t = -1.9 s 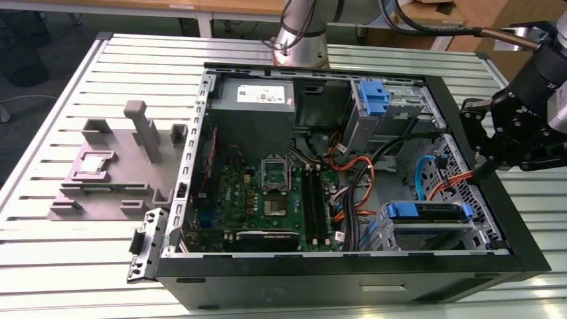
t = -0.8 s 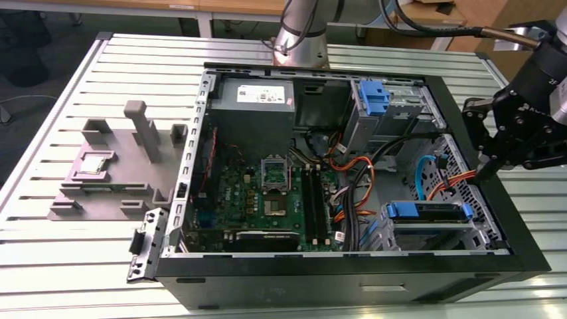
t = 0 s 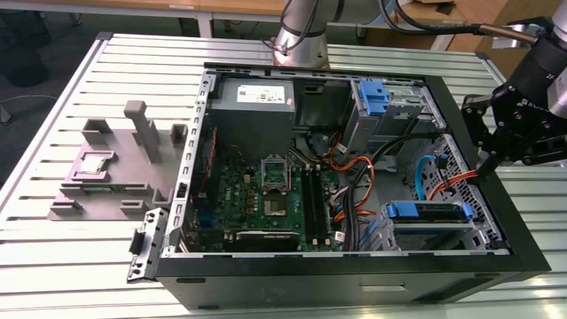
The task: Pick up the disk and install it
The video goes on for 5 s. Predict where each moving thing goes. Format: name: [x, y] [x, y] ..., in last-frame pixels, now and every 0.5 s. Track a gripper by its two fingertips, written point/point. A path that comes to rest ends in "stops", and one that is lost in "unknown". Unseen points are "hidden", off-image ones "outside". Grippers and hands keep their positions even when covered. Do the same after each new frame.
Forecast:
gripper: [484, 171]/[484, 171] [482, 170]/[488, 172] [476, 168]/[495, 175] [475, 170]/[497, 178] [474, 170]/[496, 178] [474, 169]/[495, 177] [474, 169]/[495, 177] [480, 171]/[489, 175] stops

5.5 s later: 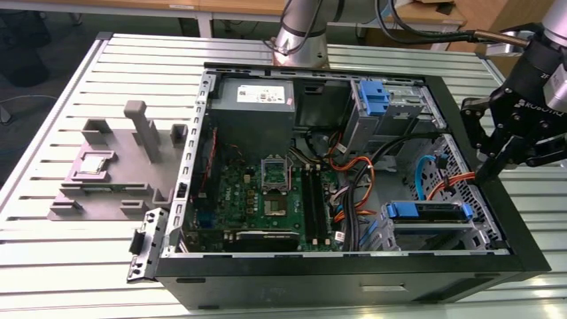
gripper: [483, 174]/[489, 176] [482, 174]/[488, 176] [475, 174]/[481, 176] [473, 175]/[479, 177] [471, 175]/[477, 178] [473, 175]/[479, 178] [473, 174]/[479, 177] [470, 171]/[476, 174] [469, 170]/[475, 173] [471, 175]/[477, 178] [472, 176]/[478, 179]

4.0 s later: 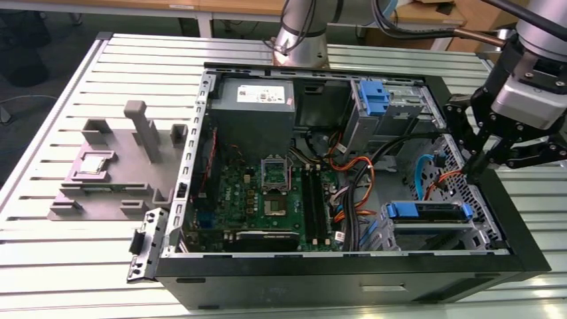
gripper: [469, 170]/[475, 173] [471, 175]/[477, 178] [472, 176]/[478, 179] [468, 175]/[474, 178] [468, 176]/[474, 179] [468, 176]/[474, 179] [468, 176]/[474, 180] [465, 175]/[477, 181] [468, 177]/[473, 179] [463, 178]/[469, 181] [461, 179]/[467, 182]

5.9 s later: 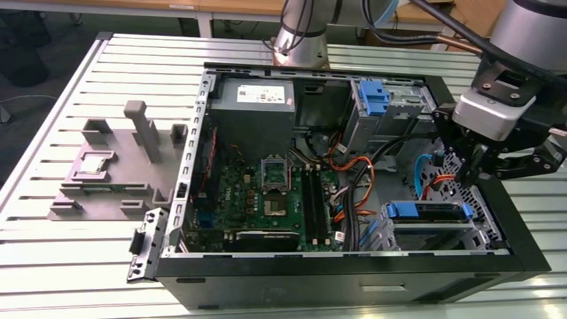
gripper: [464, 179]/[469, 182] [464, 179]/[469, 182] [464, 179]/[469, 182] [464, 179]/[469, 182] [465, 182]/[471, 186] [467, 184]/[473, 187] [467, 184]/[472, 187] [467, 184]/[472, 187] [464, 182]/[475, 189] stops

